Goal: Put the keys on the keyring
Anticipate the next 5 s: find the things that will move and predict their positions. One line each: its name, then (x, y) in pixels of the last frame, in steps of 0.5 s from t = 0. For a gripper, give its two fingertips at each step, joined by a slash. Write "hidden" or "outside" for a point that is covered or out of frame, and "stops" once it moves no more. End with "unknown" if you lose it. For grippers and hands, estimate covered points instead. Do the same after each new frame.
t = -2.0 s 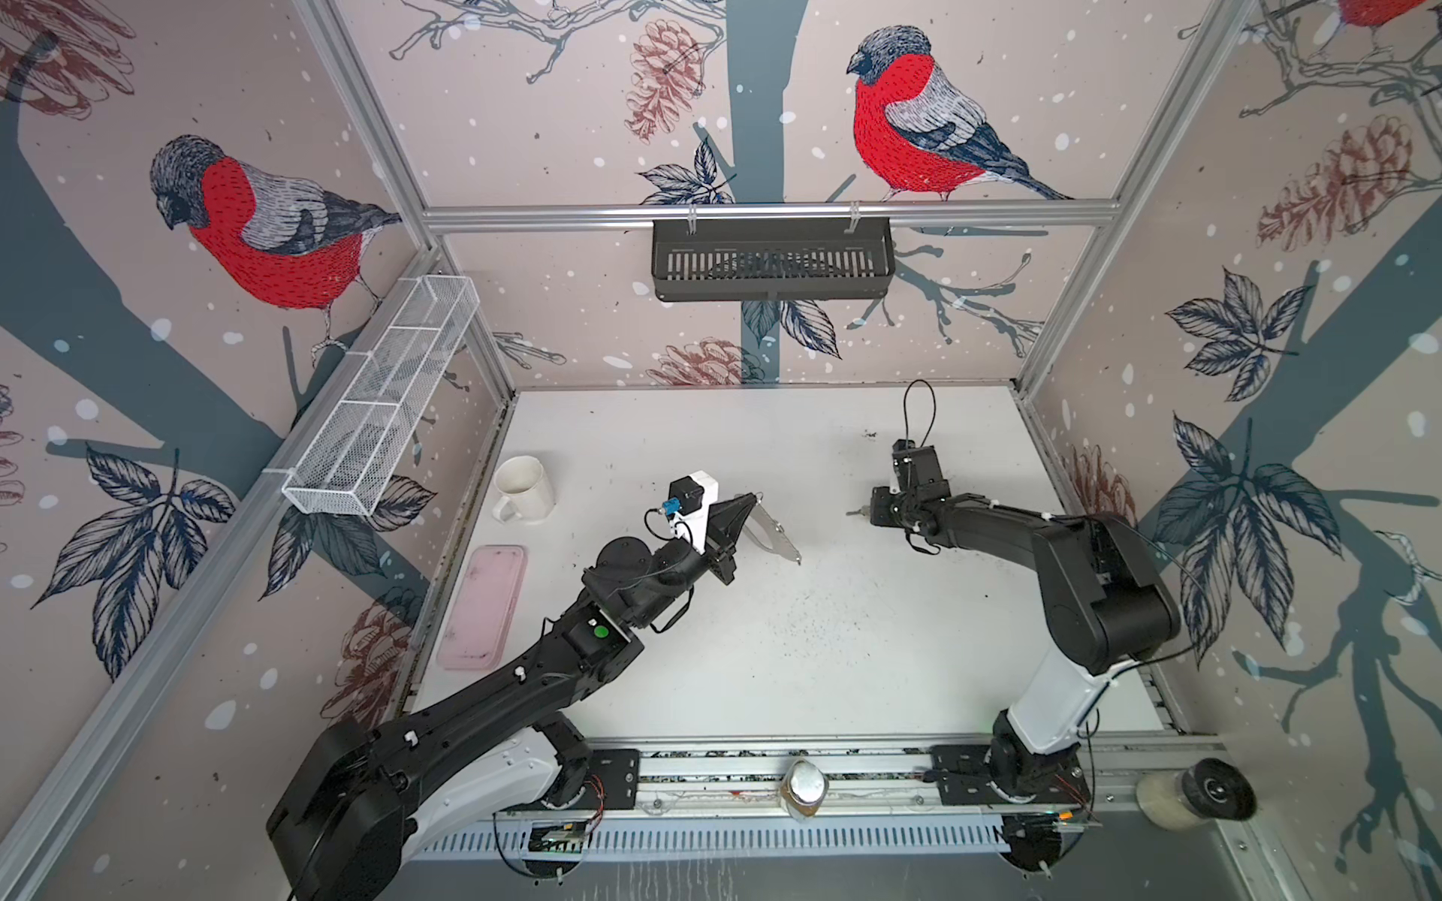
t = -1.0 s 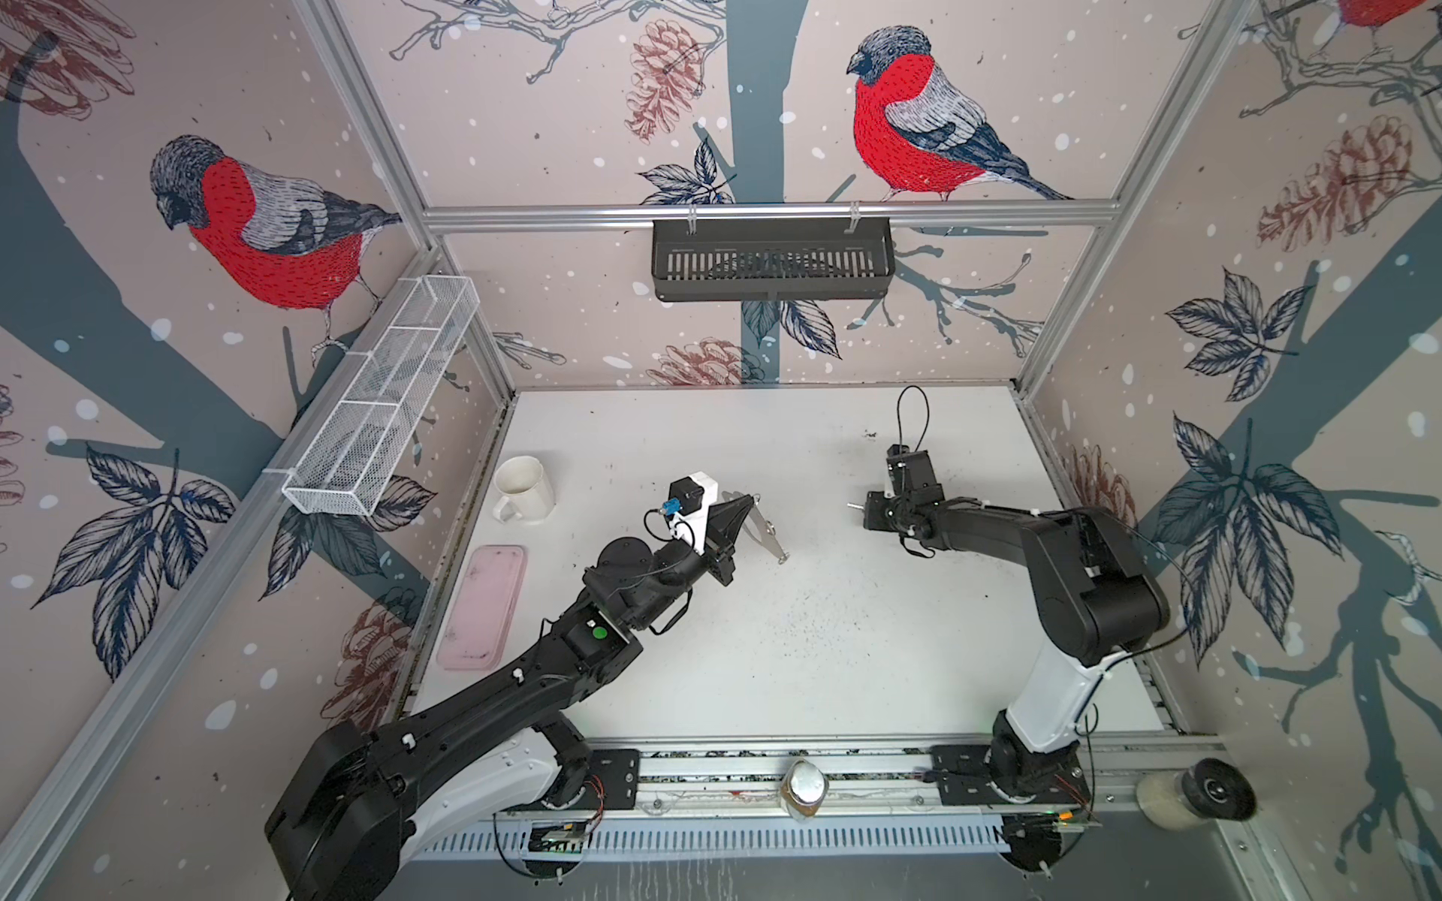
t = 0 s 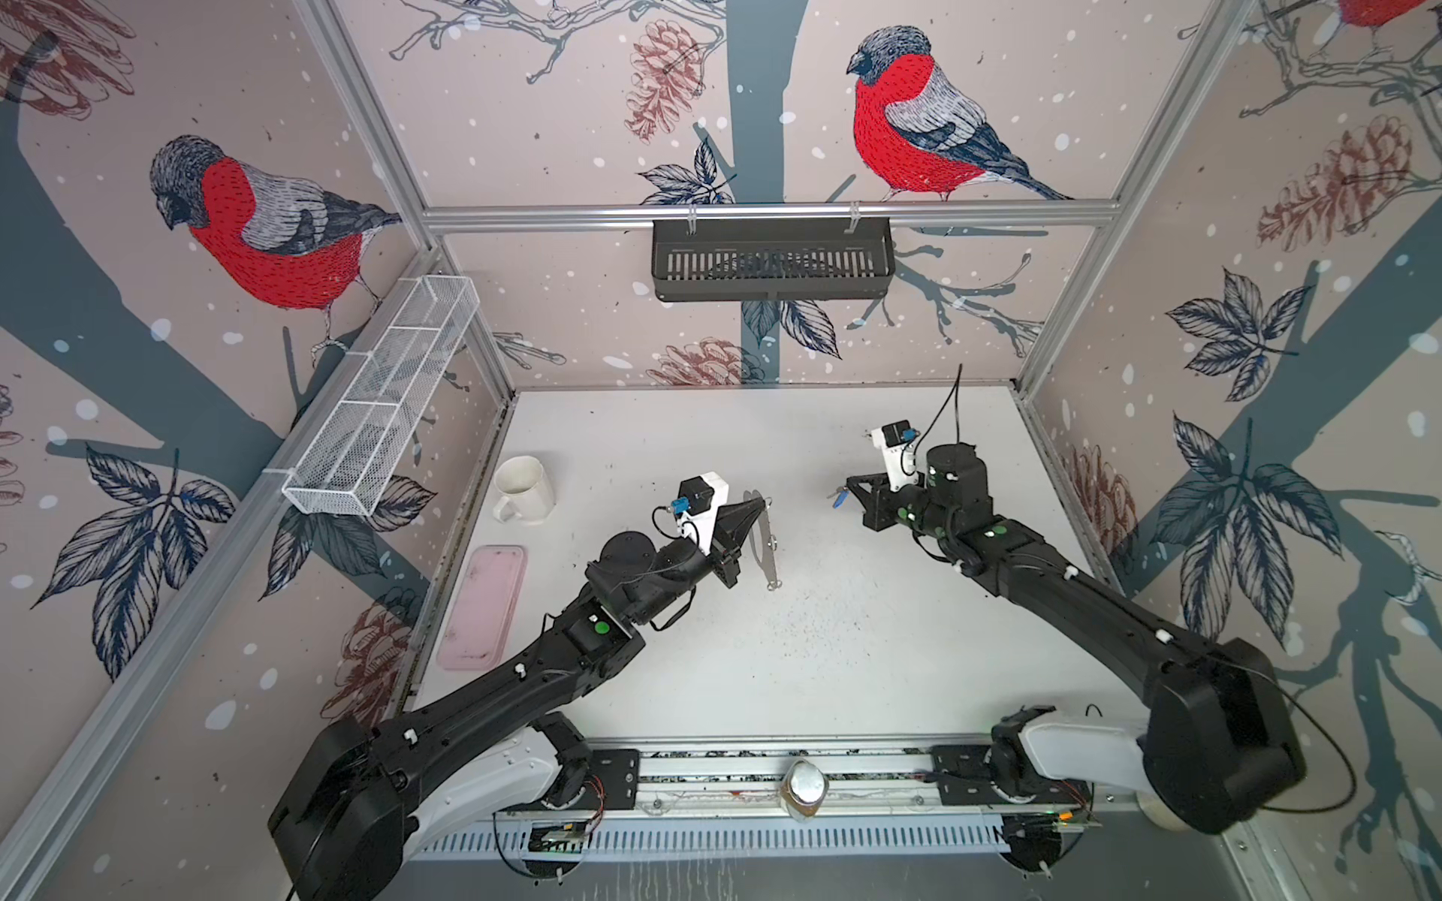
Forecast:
metal plate with keyrings: (762, 541) (777, 549) (783, 555) (778, 551) (770, 566) (774, 582) (768, 580) (762, 568) (758, 542) (735, 513) (737, 500)
blue-headed key: (840, 496) (823, 507) (809, 528) (811, 542) (804, 549) (789, 551) (783, 561) (782, 561) (782, 550) (794, 519) (792, 490)
robot's left gripper: (763, 502)/(764, 502) (780, 515)/(780, 516) (780, 545)/(780, 546) (782, 535)/(782, 536) (774, 542)/(774, 543) (762, 547)/(761, 547) (756, 543)/(756, 543) (757, 534)/(757, 535) (757, 517)/(757, 517) (738, 474)/(738, 474) (731, 448)/(731, 449)
robot's right gripper: (847, 478)/(847, 478) (820, 490)/(820, 490) (810, 507)/(810, 507) (810, 523)/(810, 523) (805, 529)/(805, 529) (790, 534)/(790, 534) (780, 542)/(780, 542) (779, 546)/(779, 546) (779, 535)/(779, 535) (797, 503)/(797, 503) (796, 469)/(796, 469)

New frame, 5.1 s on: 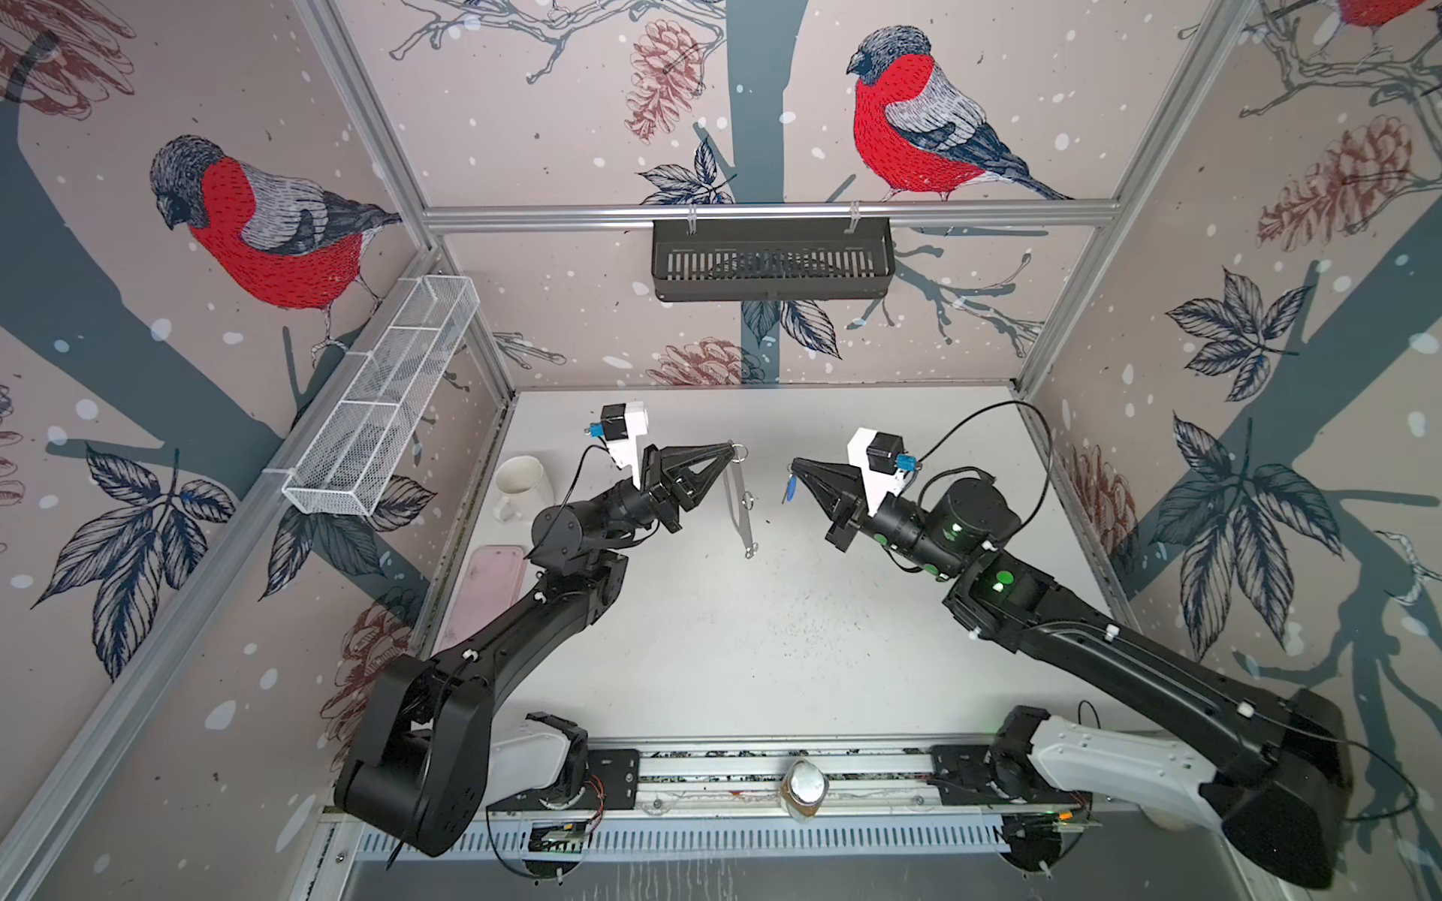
blue-headed key: (791, 484) (777, 475) (768, 480) (766, 484) (765, 489) (764, 492) (762, 493) (762, 504) (763, 502) (765, 487) (765, 481)
robot's right gripper: (794, 466)/(794, 466) (780, 458)/(780, 458) (773, 463)/(773, 462) (767, 468)/(767, 468) (764, 473)/(764, 473) (765, 478)/(765, 478) (763, 480)/(763, 480) (767, 485)/(767, 485) (768, 489)/(768, 489) (774, 464)/(774, 464) (767, 467)/(767, 467)

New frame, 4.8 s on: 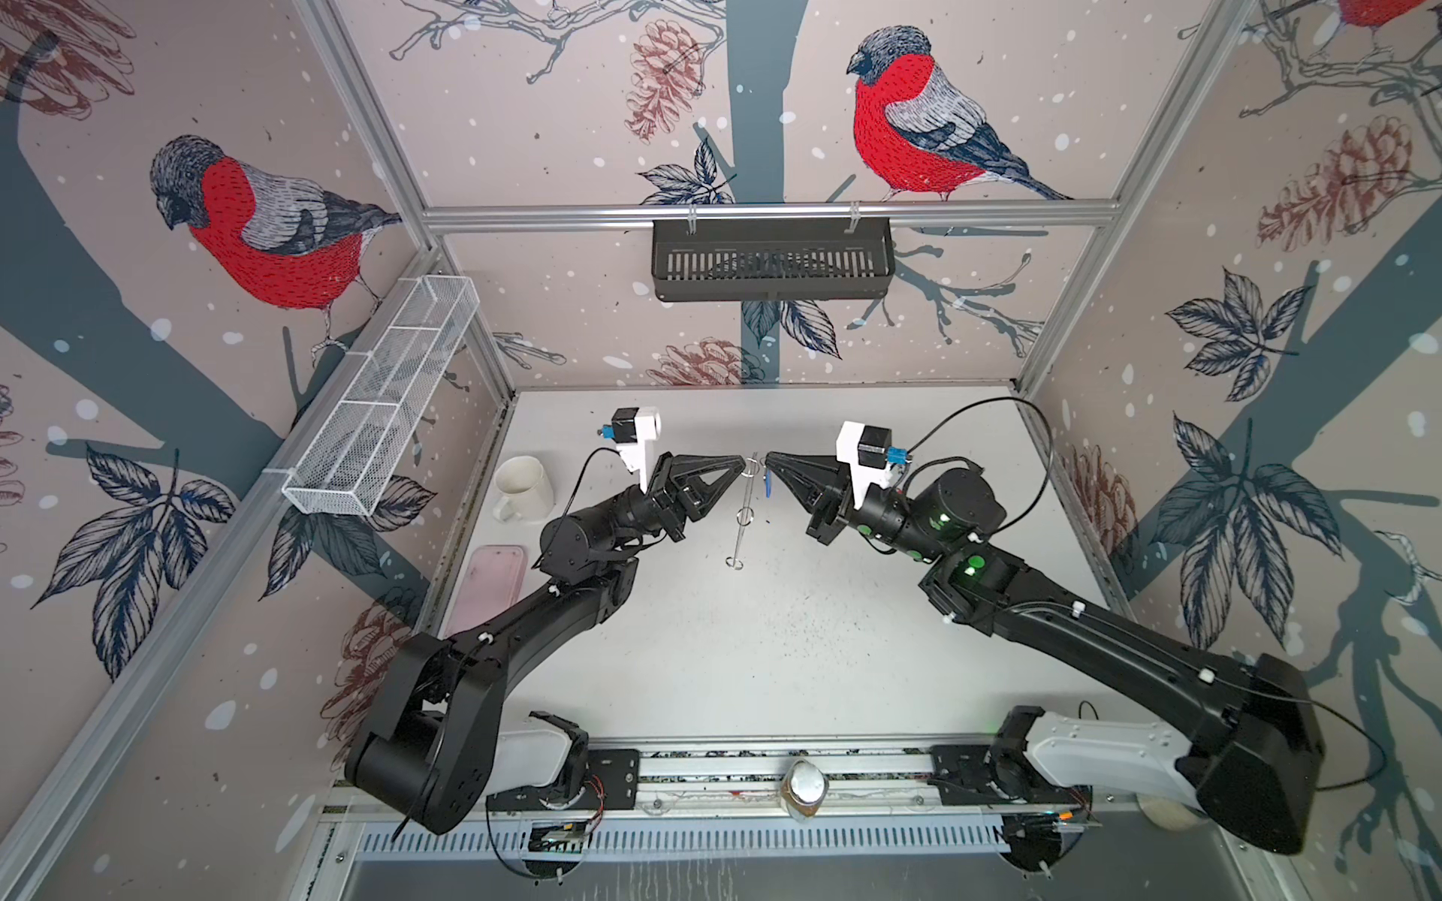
robot's right gripper: (770, 461)/(770, 461) (764, 475)/(764, 475) (763, 481)/(763, 481) (760, 481)/(760, 481) (752, 478)/(752, 478) (745, 485)/(745, 485) (760, 464)/(760, 464) (773, 449)/(773, 449) (778, 449)/(778, 449) (765, 464)/(765, 464) (753, 478)/(753, 478)

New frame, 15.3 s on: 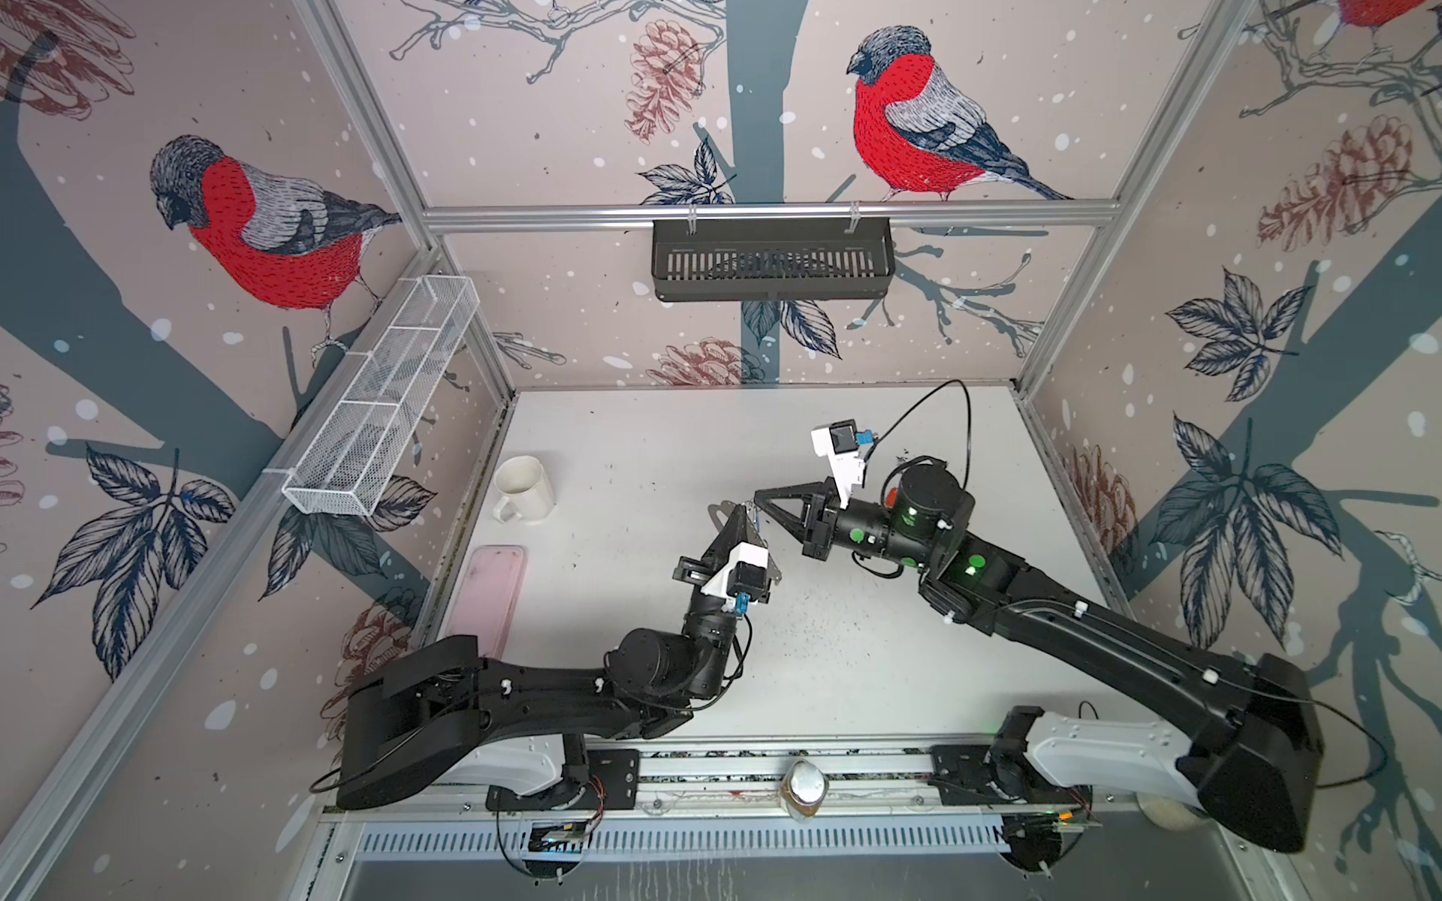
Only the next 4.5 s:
metal plate with keyrings: (746, 543) (735, 541) (732, 540) (718, 539) (715, 543) (716, 541) (711, 526) stops
blue-headed key: (755, 516) (750, 518) (744, 517) (727, 516) (718, 514) (716, 512) (715, 503) (716, 498) stops
robot's left gripper: (742, 507)/(743, 507) (740, 507)/(741, 507) (738, 505)/(739, 505) (720, 497)/(721, 497) (711, 499)/(712, 499) (706, 496)/(707, 496) (703, 481)/(704, 481) stops
robot's right gripper: (756, 497)/(756, 497) (751, 499)/(751, 499) (743, 497)/(743, 497) (725, 494)/(725, 494) (703, 494)/(703, 494) (698, 492)/(698, 492) (696, 480)/(696, 480) (698, 475)/(698, 475) (697, 483)/(701, 478) (729, 468)/(731, 466)

